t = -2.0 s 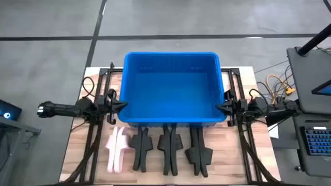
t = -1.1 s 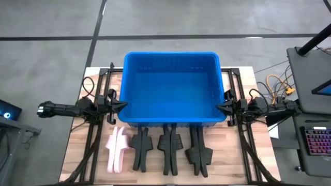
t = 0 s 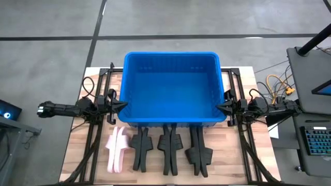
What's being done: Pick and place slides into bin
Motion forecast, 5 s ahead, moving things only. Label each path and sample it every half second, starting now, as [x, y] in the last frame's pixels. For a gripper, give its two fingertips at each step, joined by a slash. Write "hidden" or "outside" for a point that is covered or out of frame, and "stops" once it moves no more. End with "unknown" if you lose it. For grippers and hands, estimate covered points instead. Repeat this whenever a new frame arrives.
robot's left gripper: [129, 105]/[129, 105] [129, 105]/[129, 105] [129, 105]/[129, 105] [129, 105]/[129, 105] [129, 105]/[129, 105] [121, 97]/[121, 97] [114, 91]/[113, 92] [112, 86]/[110, 91] [114, 83]/[113, 87] [114, 80]/[113, 83] [114, 80]/[114, 83]
robot's right gripper: [216, 106]/[216, 106] [216, 106]/[216, 106] [216, 106]/[216, 106] [217, 106]/[217, 106] [238, 91]/[238, 91] [239, 90]/[239, 90] [226, 87]/[226, 85] [211, 96]/[208, 89] [208, 113]/[206, 108] [220, 131]/[216, 125] [226, 151]/[222, 144]

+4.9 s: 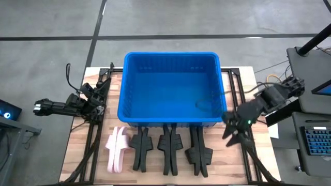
black slide sandal: [204, 151] [204, 151] [204, 151] [204, 151] [204, 151] [204, 151] [204, 152] [205, 153] [206, 153] [209, 153] [212, 152]
robot's right gripper: [227, 147]/[224, 141] [216, 159]/[215, 151] [213, 161]/[212, 153] [213, 157]/[212, 150] [212, 152]/[212, 146] [210, 156]/[209, 150] [210, 159]/[209, 152] [209, 157]/[209, 155] [211, 157]/[211, 157] [213, 159]/[213, 159] [219, 159]/[219, 158]

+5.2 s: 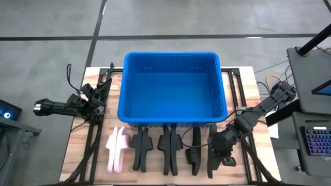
black slide sandal: [214, 152] [213, 150] [203, 132] [194, 91] [192, 83] [190, 79] [188, 82] [187, 83] [186, 83] [181, 83] [176, 84]
robot's left gripper: [115, 80]/[114, 83] [115, 80]/[114, 83] [115, 80]/[114, 83] [117, 82]/[117, 85] [122, 76]/[124, 83] [148, 80]/[151, 87] [156, 82]/[159, 88] [159, 81]/[162, 87] [160, 84]/[160, 85] [152, 80]/[153, 81] [148, 86]/[148, 86]
robot's right gripper: [219, 161]/[219, 161] [222, 162]/[222, 161] [205, 147]/[205, 147] [188, 102]/[188, 102] [183, 90]/[184, 90] [185, 87]/[185, 87] [185, 90]/[185, 90] [184, 92]/[185, 92] [184, 94]/[184, 94] [186, 96]/[187, 93] [190, 100]/[189, 94]

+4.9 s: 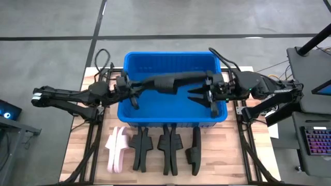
black slide sandal: [175, 82] [177, 94] [178, 100] [179, 104] [179, 107] [178, 111] [176, 114] [177, 113] [188, 102] [197, 86] [197, 82]
robot's left gripper: [148, 83]/[148, 84] [149, 92]/[149, 93] [153, 98]/[153, 98] [153, 100]/[154, 100] [154, 102]/[154, 102] [154, 104]/[154, 105] [154, 104]/[154, 105] [154, 94]/[154, 98] [147, 76]/[150, 82] [143, 69]/[148, 76] [140, 67]/[146, 72]
robot's right gripper: [189, 98]/[188, 93] [191, 111]/[190, 103] [186, 109]/[185, 101] [181, 107]/[179, 102] [179, 106]/[176, 102] [173, 110]/[170, 107] [171, 112]/[170, 111] [172, 105]/[172, 105] [187, 88]/[187, 88] [200, 70]/[200, 70] [202, 71]/[202, 71]

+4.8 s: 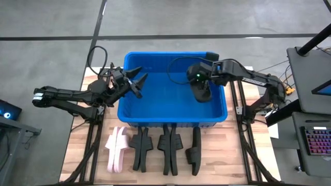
black slide sandal: [199, 83] [194, 82] [199, 85] [202, 87] [203, 87] [201, 89] stops
robot's left gripper: [141, 67]/[146, 72] [137, 64]/[142, 70] [124, 58]/[130, 64] [131, 61]/[137, 67] [134, 61]/[140, 67] stops
robot's right gripper: [202, 70]/[202, 70] [197, 70]/[197, 70] [203, 75]/[203, 75] [205, 75]/[205, 75] [205, 76]/[205, 75] [203, 79]/[205, 74] [204, 79]/[206, 74] [204, 83]/[205, 77] [203, 85]/[205, 79] [191, 72]/[193, 66] [193, 74]/[194, 67]

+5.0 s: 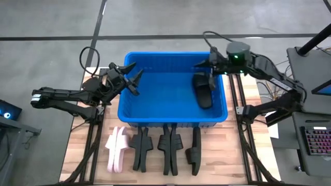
robot's left gripper: [136, 63]/[141, 69] [135, 62]/[141, 68] [140, 67]/[145, 75] [141, 73]/[145, 80] [143, 79]/[147, 85] [143, 79]/[147, 86] [144, 81]/[147, 88] [143, 81]/[147, 87] [138, 78]/[141, 85] stops
robot's right gripper: [193, 74]/[194, 67] [195, 88]/[195, 82] [186, 121]/[187, 117] [185, 148]/[186, 141] [190, 161]/[189, 152] [193, 167]/[193, 160] [189, 162]/[188, 155] [189, 154]/[189, 149] [192, 151]/[191, 145] [190, 149]/[190, 143] [196, 152]/[195, 145]

